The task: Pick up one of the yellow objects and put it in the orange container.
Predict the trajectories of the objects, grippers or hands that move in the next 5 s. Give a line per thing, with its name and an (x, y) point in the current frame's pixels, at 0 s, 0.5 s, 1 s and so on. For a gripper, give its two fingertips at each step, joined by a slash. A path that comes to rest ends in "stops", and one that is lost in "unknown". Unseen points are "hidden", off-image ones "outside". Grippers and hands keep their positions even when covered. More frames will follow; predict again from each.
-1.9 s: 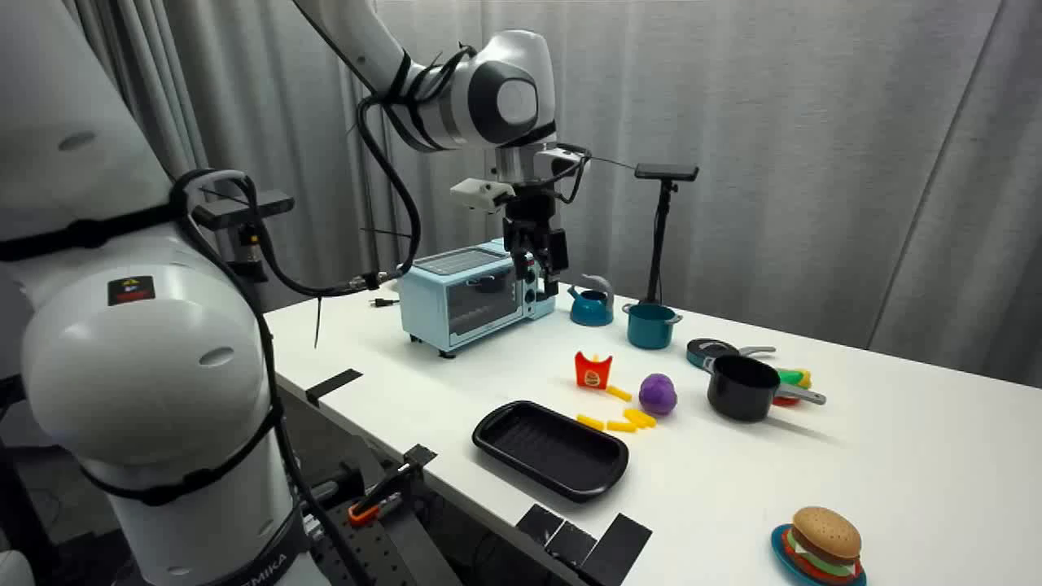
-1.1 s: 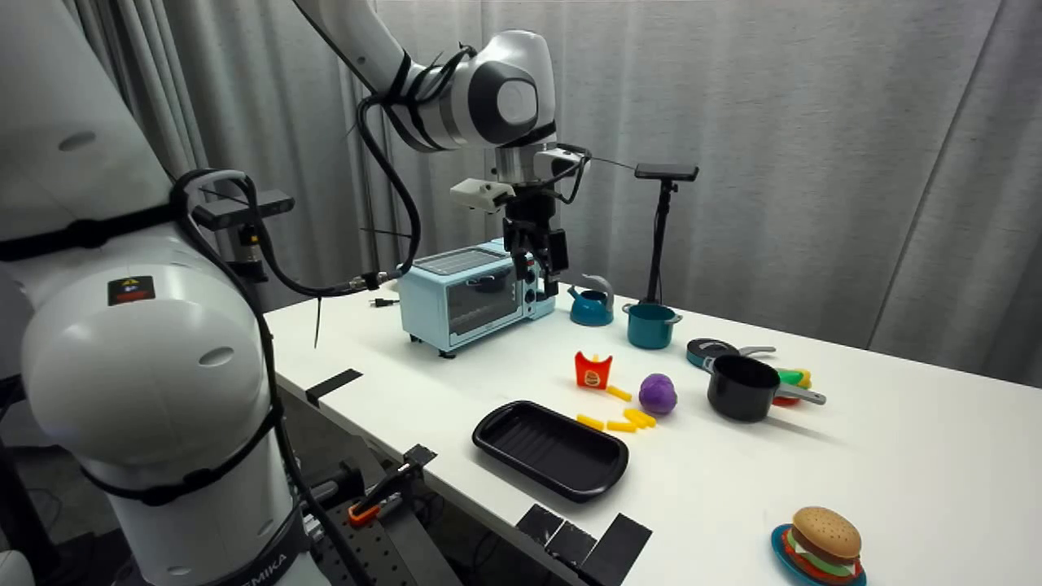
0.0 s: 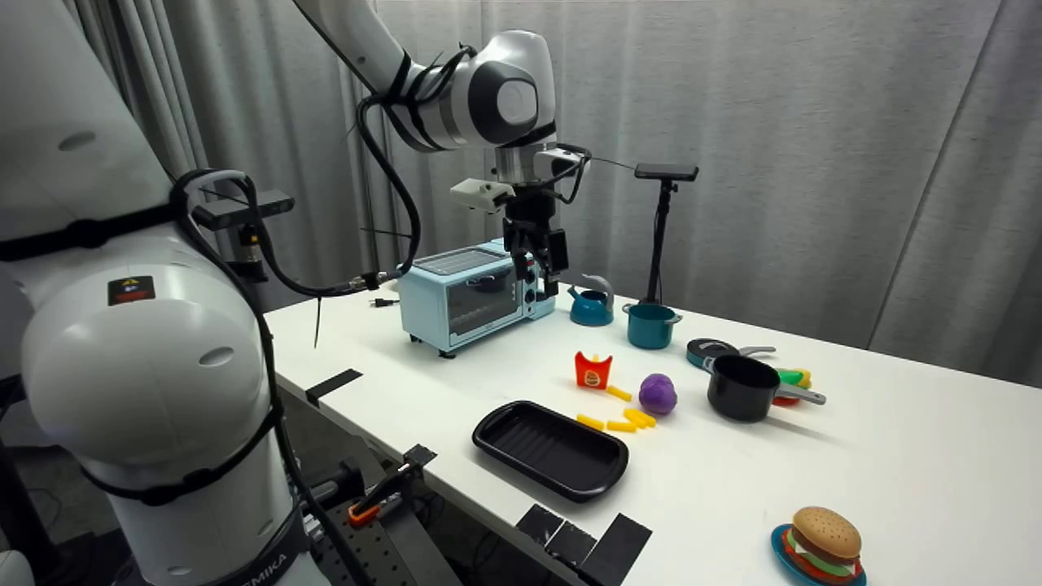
gripper: (552, 294)/(524, 280) (552, 294)/(524, 280) (552, 294)/(524, 280) (556, 305)/(529, 290) (571, 330)/(545, 313) (597, 349)/(571, 330) (618, 374)/(595, 353) (634, 401)/(611, 377) (630, 424)/(609, 398) (632, 433)/(612, 407) (633, 439)/(615, 417)

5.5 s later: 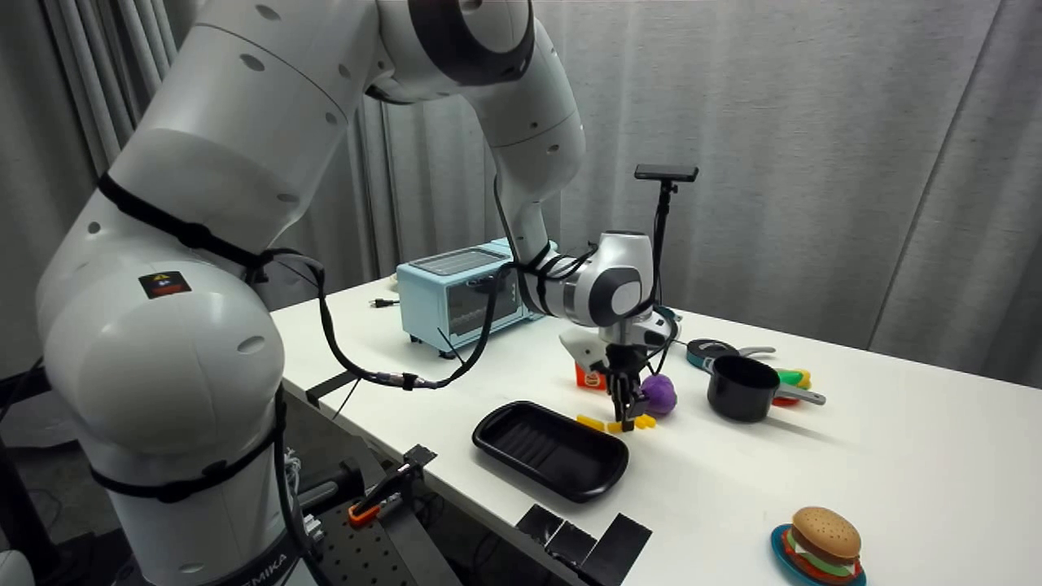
yellow toy fry: (622, 426) (619, 414) (617, 374) (603, 351) (594, 335) (597, 342) (596, 353) (596, 355) (596, 355) (599, 357) (602, 364)
gripper: (628, 429)/(621, 420) (625, 417)/(622, 413) (623, 375)/(620, 372) (606, 340)/(603, 337) (598, 333)/(594, 330) (603, 341)/(599, 338) (602, 352)/(598, 350) (597, 356)/(593, 353) (599, 352)/(595, 349) (605, 352)/(600, 349) (614, 360)/(594, 346)

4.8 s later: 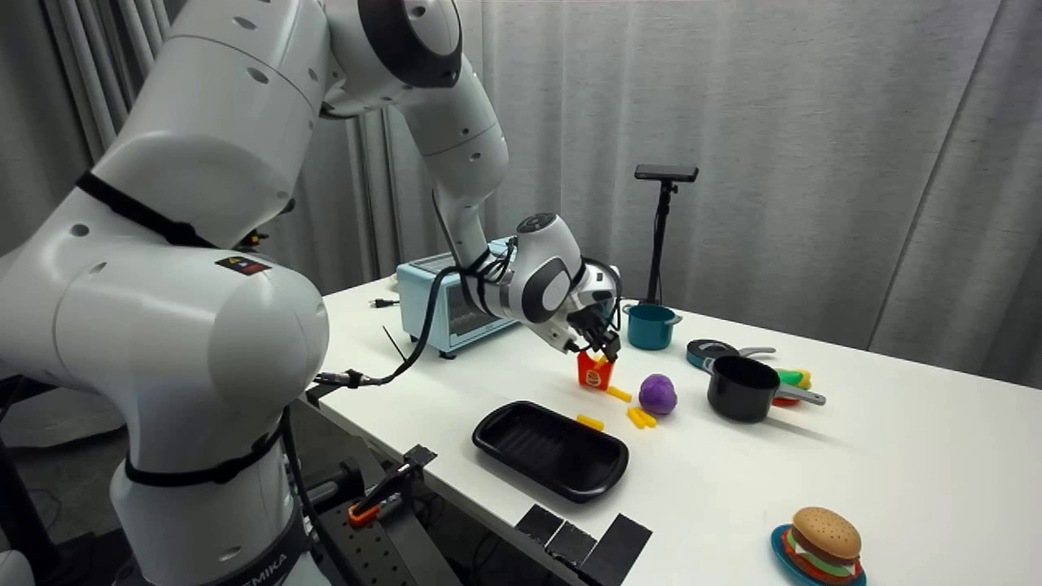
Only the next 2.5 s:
gripper: (611, 358)/(597, 348) (617, 359)/(590, 341) (618, 349)/(591, 332) (619, 332)/(592, 315) stops

